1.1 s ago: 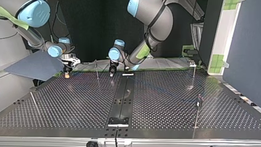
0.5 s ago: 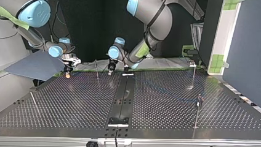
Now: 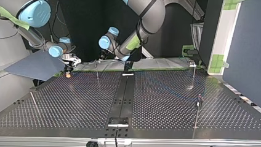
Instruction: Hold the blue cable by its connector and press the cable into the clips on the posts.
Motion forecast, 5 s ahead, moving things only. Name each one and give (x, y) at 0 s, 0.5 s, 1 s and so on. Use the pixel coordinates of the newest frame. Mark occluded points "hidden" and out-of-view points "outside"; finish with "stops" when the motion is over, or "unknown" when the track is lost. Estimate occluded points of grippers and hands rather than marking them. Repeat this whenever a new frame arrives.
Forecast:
robot's left gripper: (101, 61) (101, 61) (100, 60) (100, 59) (98, 60) (98, 60) (98, 61) (100, 67) (107, 65) (110, 62) (113, 60)

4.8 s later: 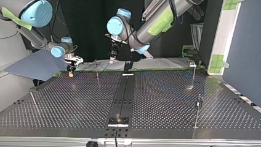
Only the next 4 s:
robot's left gripper: (112, 60) (114, 58) (117, 56) (122, 51) (132, 43) (137, 34) (139, 32) stops

